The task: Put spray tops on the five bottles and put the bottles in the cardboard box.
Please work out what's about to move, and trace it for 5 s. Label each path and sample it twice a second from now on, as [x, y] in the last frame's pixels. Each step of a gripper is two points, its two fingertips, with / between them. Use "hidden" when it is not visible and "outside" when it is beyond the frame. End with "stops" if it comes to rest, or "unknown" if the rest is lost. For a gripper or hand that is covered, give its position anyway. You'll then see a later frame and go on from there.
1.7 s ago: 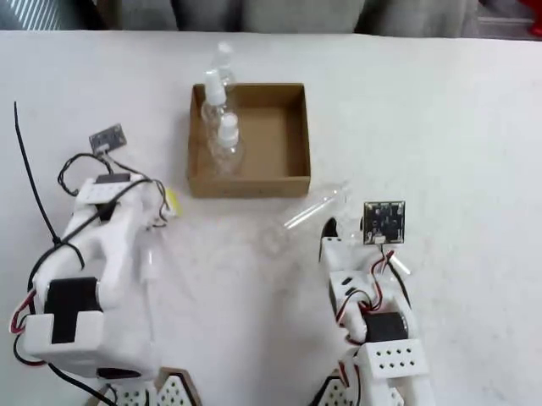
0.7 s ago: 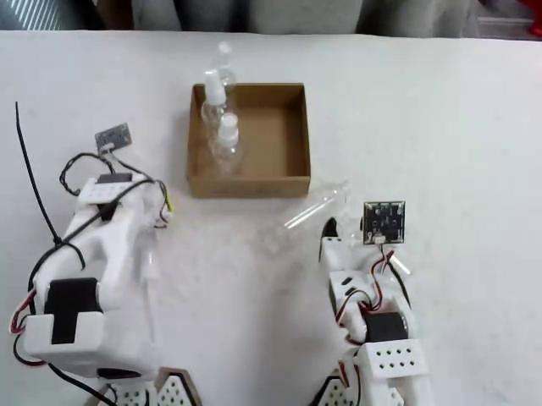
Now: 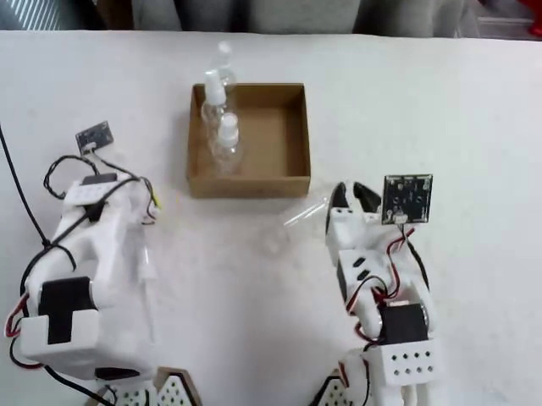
clear plastic bottle: [305, 217] [305, 217] [305, 217] [305, 217] [305, 217] [305, 217] [308, 213] [315, 216] [345, 183] stops
right gripper: [342, 182]/[355, 183] [318, 195]/[333, 194] [295, 209]/[310, 205] [284, 213]/[304, 210] [280, 210]/[303, 206] [283, 215]/[306, 211] [258, 234]/[282, 227] [286, 216]/[309, 211] [335, 203]/[360, 206] [360, 186]/[394, 193] [359, 165]/[395, 173]

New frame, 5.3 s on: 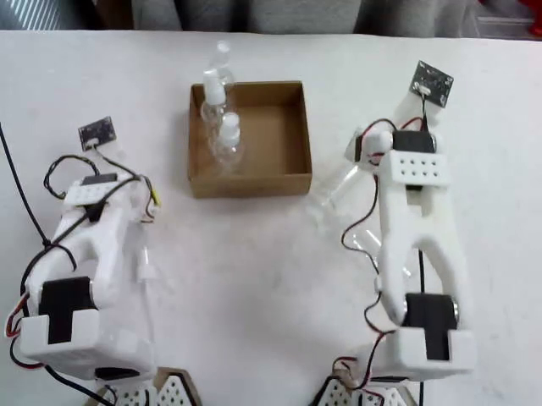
clear plastic bottle: [341, 182] [343, 181] [347, 179] [353, 179] [368, 177] [417, 171] hidden hidden hidden hidden hidden
right gripper: [359, 152]/[396, 161] [352, 151]/[394, 160] [348, 156]/[395, 161] [350, 154]/[395, 160] [361, 153]/[403, 161] [406, 154]/[444, 165] [440, 243]/[474, 258] [449, 259]/[482, 275] [459, 275]/[490, 291] [466, 286]/[496, 303] [467, 284]/[497, 300]

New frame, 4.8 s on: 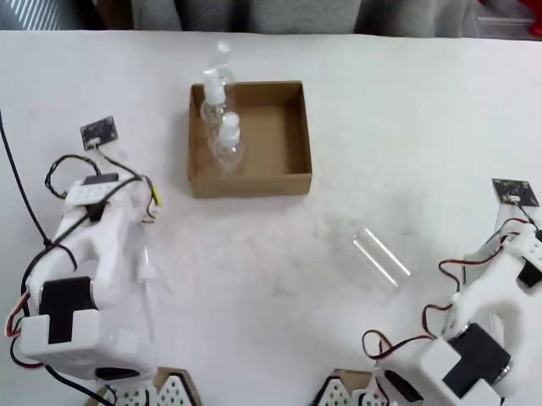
right gripper: [465, 282]/[495, 299] [469, 287]/[500, 302] [468, 284]/[498, 300] [470, 290]/[499, 301] [463, 292]/[494, 299] [458, 293]/[490, 293] [454, 293]/[485, 287] [457, 296]/[488, 287] [462, 299]/[491, 288] [467, 301]/[495, 290] [466, 296]/[495, 293]

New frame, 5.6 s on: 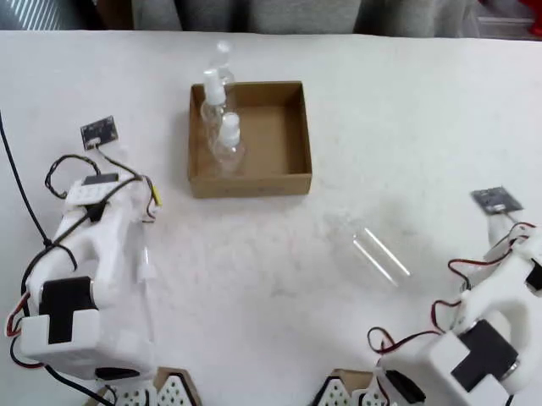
clear plastic bottle: hidden hidden hidden [450, 158] [411, 164] [340, 183] [280, 213] [277, 219] [274, 226] stops
white spray top: hidden hidden hidden hidden hidden hidden hidden hidden [218, 68] [268, 72] [284, 86]
left gripper: [127, 215]/[155, 211] [127, 215]/[155, 211] [127, 215]/[155, 211] [127, 215]/[155, 211] [127, 215]/[155, 211] [127, 215]/[155, 211] [139, 196]/[168, 195] [173, 131]/[206, 132] [207, 67]/[244, 69] [254, 68]/[295, 74] [274, 78]/[307, 90]
right gripper: [466, 290]/[496, 296] [458, 244]/[493, 250] [448, 197]/[490, 203] [433, 148]/[482, 154] [390, 141]/[436, 142] [312, 169]/[361, 160] [252, 209]/[292, 190] [250, 217]/[288, 197] [248, 225]/[285, 205] stops

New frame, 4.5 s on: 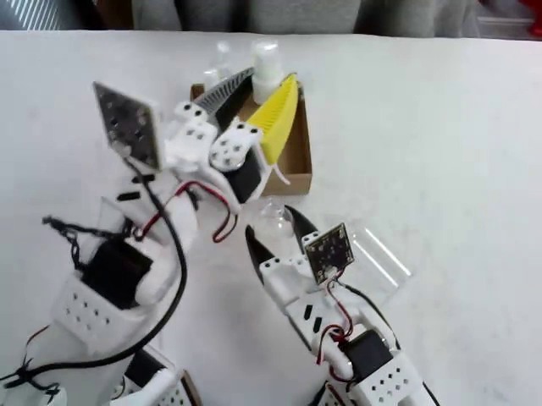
clear plastic bottle: [274, 226] [274, 226] [274, 226] [274, 226] [274, 226] [274, 227] [273, 227] [276, 225] [281, 223] [286, 221] [290, 219]
white spray top: [268, 72] [284, 86] [284, 93] [284, 97] [290, 132] [286, 169] [278, 186] [279, 189] [282, 186] [288, 182] [297, 176]
left gripper: [254, 68]/[295, 74] [274, 78]/[307, 90] [275, 83]/[307, 97] [275, 89]/[307, 102] [280, 127]/[310, 139] [276, 165]/[304, 176] [268, 181]/[296, 193] [268, 183]/[297, 195] [270, 180]/[301, 191] [270, 176]/[308, 195] [264, 173]/[320, 212]
right gripper: [248, 225]/[285, 205] [248, 225]/[285, 205] [248, 225]/[285, 205] [248, 225]/[285, 205] [248, 225]/[285, 205] [247, 226]/[284, 206] [247, 226]/[284, 206] [250, 224]/[288, 204] [254, 220]/[294, 202] [260, 215]/[300, 200] [265, 211]/[306, 198]

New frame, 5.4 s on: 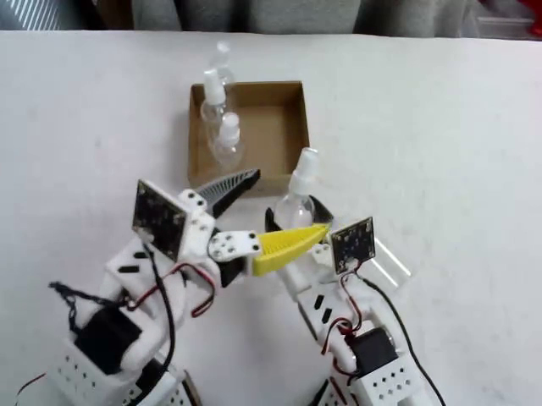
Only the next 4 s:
clear plastic bottle: [294, 218] [294, 212] [296, 203] [299, 193] [296, 179] [278, 133] [284, 91] [282, 88] [279, 85]
white spray top: [304, 172] [292, 169] [299, 168] [306, 167] [302, 151] [280, 94] [288, 52] [285, 51] [283, 50]
left gripper: [259, 170]/[329, 226] [171, 190]/[246, 211] [171, 202]/[242, 218] [170, 214]/[238, 226] [171, 224]/[237, 233] [175, 226]/[239, 235] stops
right gripper: [269, 207]/[310, 195] [268, 202]/[307, 181] [271, 190]/[313, 173] [273, 179]/[320, 165] [269, 164]/[318, 151] [252, 118]/[296, 104] [262, 79]/[300, 67] [262, 77]/[296, 66] [263, 75]/[293, 65]

